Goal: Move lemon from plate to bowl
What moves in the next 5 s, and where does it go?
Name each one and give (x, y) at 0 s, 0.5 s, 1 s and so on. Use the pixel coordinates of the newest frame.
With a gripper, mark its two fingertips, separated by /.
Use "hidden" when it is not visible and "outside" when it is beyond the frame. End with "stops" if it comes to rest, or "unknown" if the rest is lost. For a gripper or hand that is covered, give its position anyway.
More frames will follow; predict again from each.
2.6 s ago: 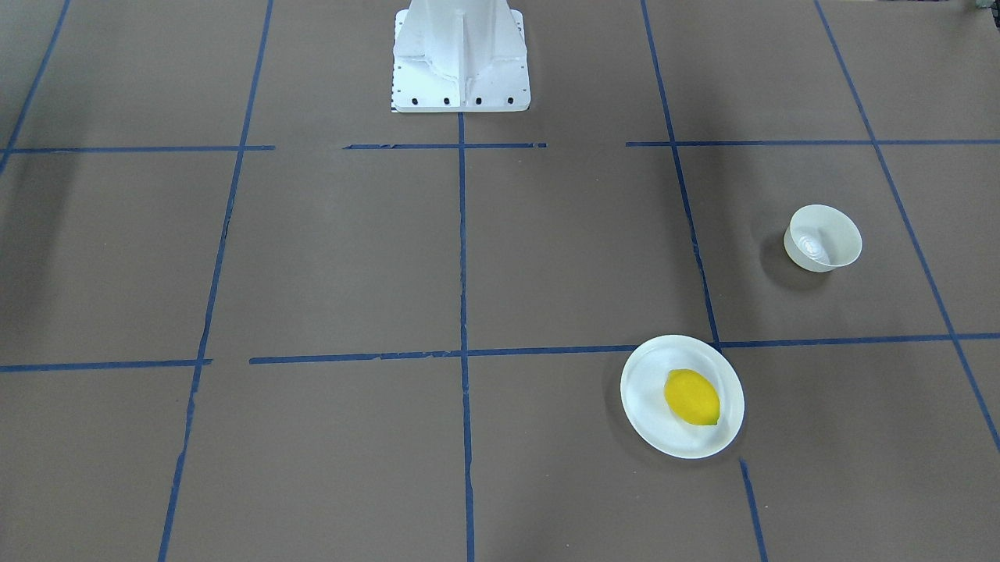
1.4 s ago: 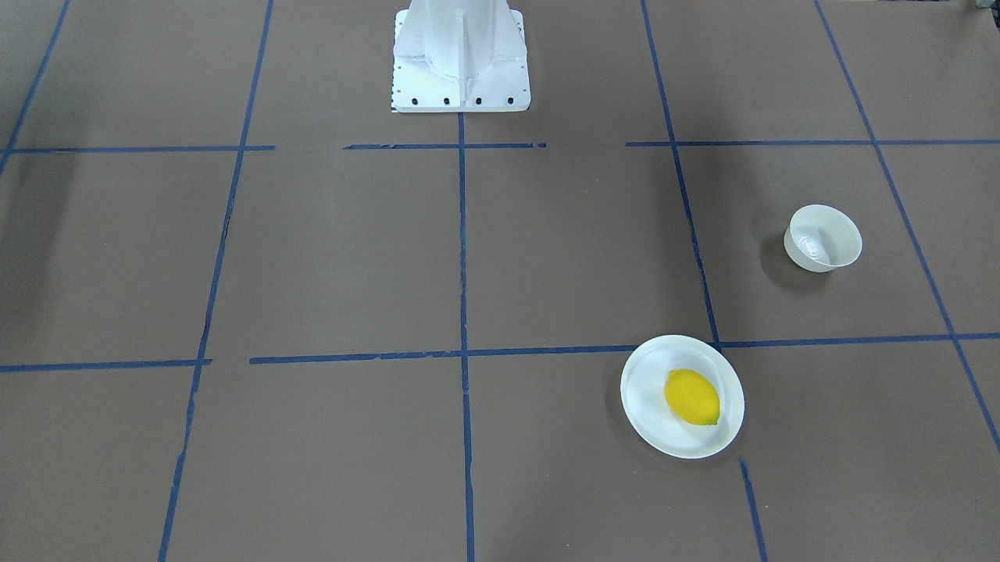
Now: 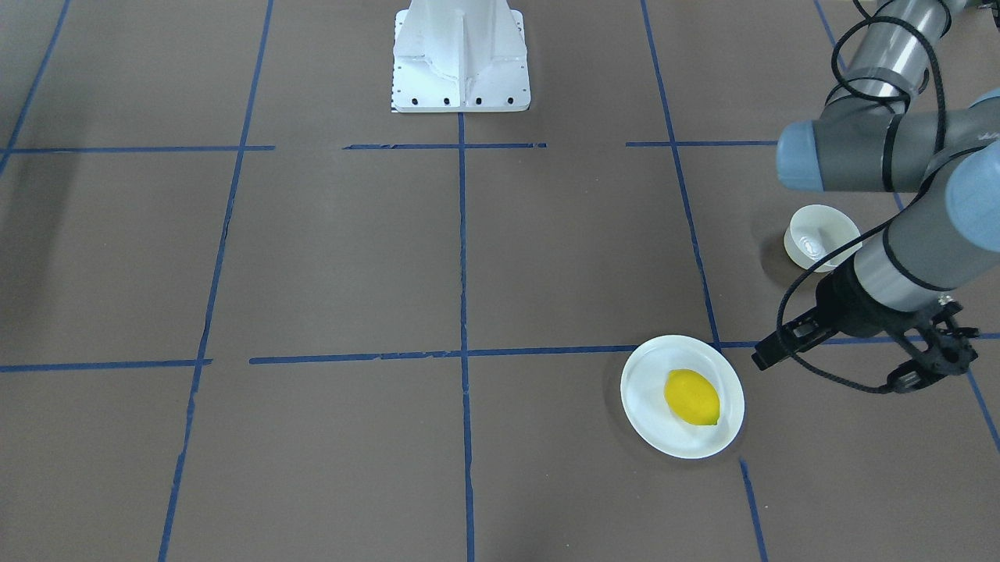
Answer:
yellow lemon: (692, 397) (692, 397) (692, 397) (692, 397) (718, 384) (744, 372) (795, 323) (851, 266) (876, 227) (849, 225) (834, 232)
robot's left gripper: (806, 342)/(755, 366) (736, 382)/(690, 409) (703, 373)/(659, 400) (707, 382)/(664, 409) (699, 391)/(668, 410) (733, 379)/(699, 394) (817, 300)/(776, 305) (884, 240)/(843, 241) (878, 233)/(842, 234) (850, 230)/(816, 231) (842, 239)/(808, 240)

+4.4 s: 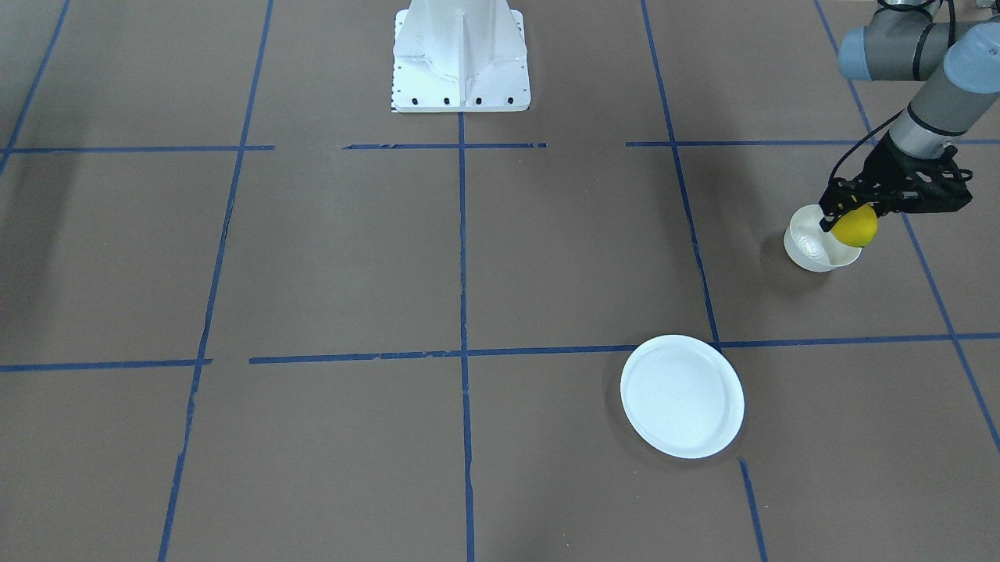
yellow lemon: (853, 223) (838, 230) (825, 236) stops
robot's left gripper: (855, 230)/(820, 231) (843, 236)/(809, 237) (845, 240)/(805, 241) (848, 232)/(800, 230) (959, 226)/(902, 219) outside outside stops

